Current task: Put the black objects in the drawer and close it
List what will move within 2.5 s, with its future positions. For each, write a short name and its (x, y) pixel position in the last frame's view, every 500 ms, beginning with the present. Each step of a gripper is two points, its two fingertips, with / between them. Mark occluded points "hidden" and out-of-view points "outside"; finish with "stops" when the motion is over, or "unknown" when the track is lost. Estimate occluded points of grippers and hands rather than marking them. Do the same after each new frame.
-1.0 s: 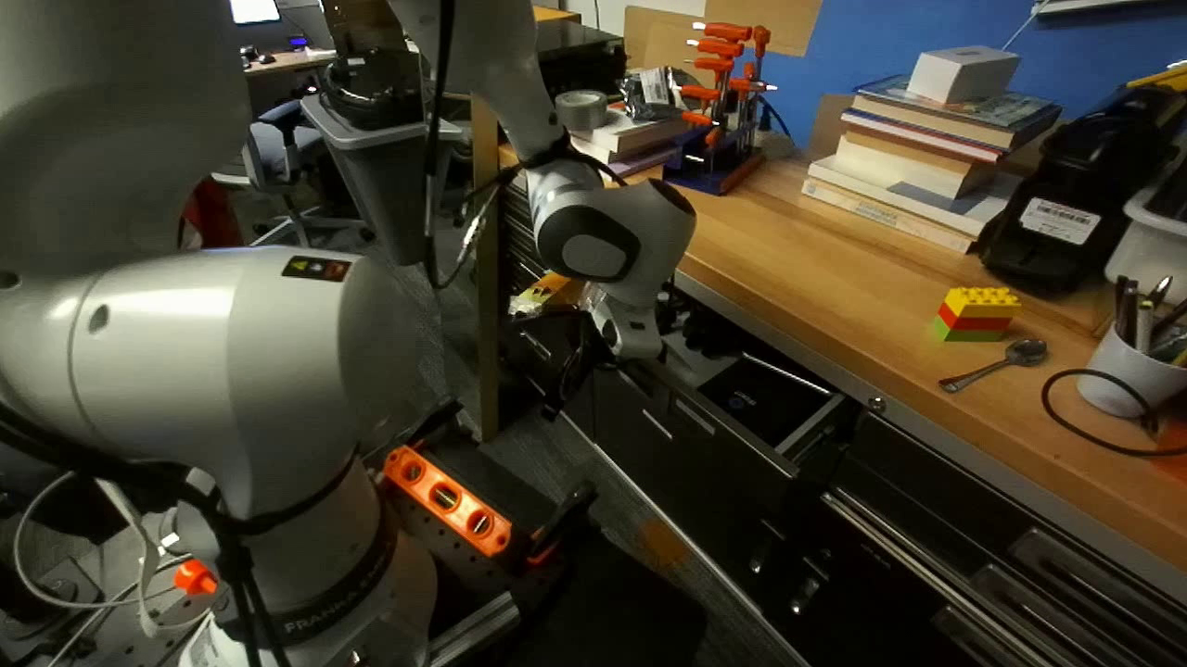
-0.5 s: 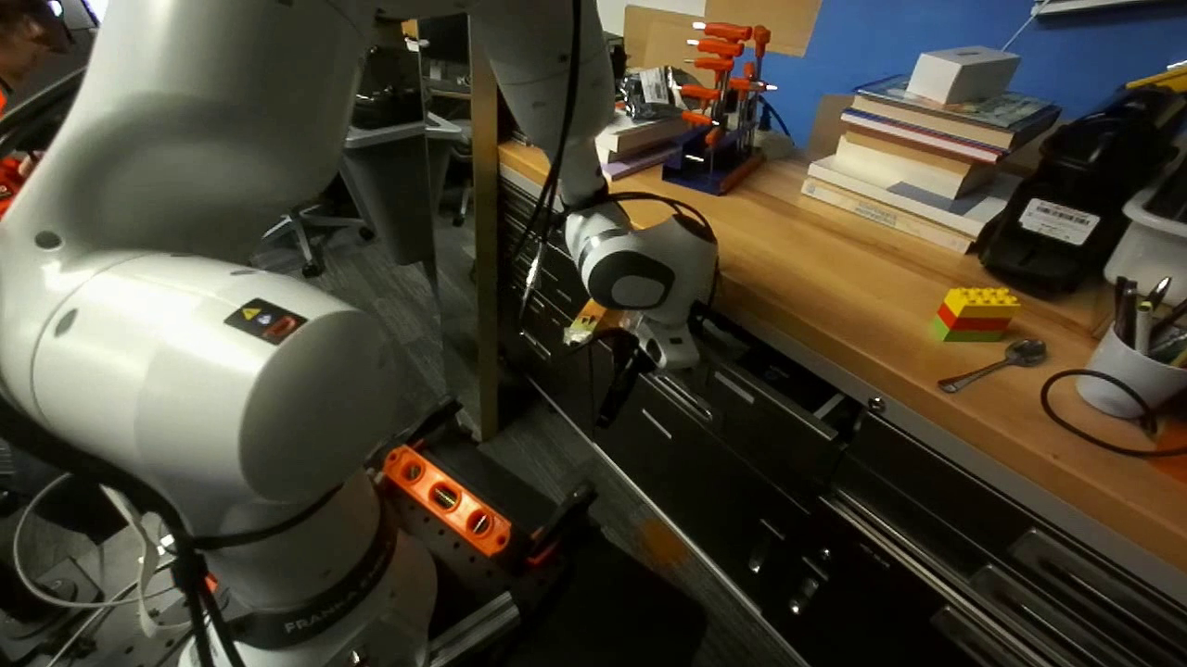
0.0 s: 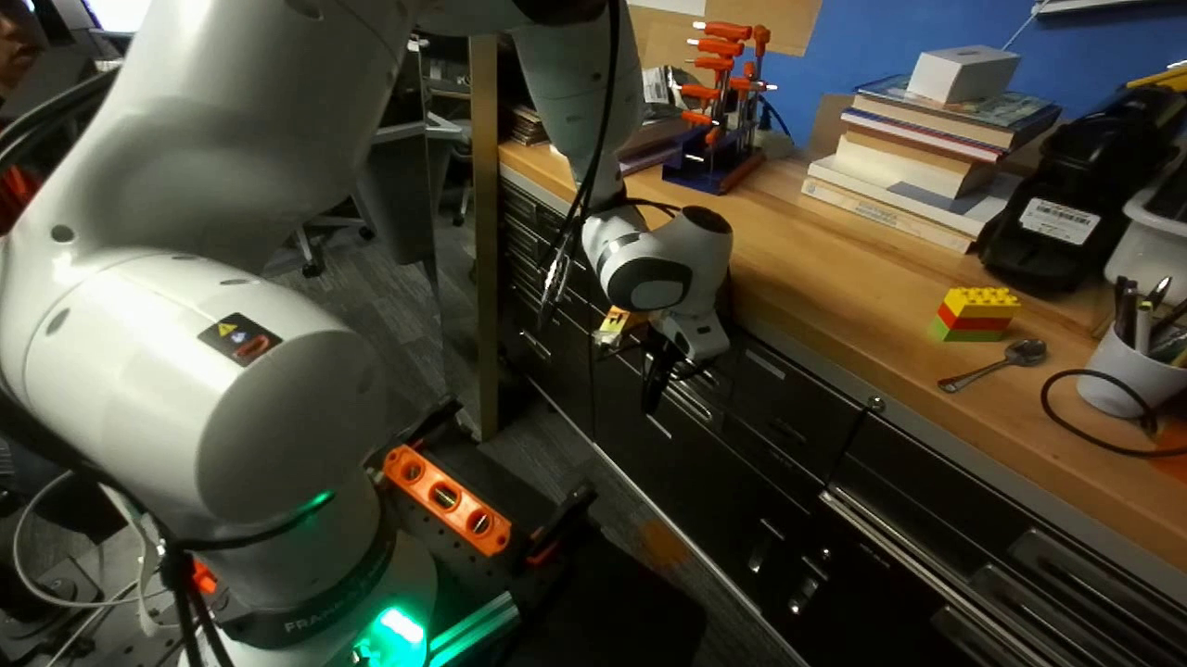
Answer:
gripper: (647, 411)/(658, 378) (645, 450)/(658, 423) (646, 405)/(639, 376) (654, 329)/(623, 303) (629, 263)/(572, 237) (598, 231)/(530, 199)

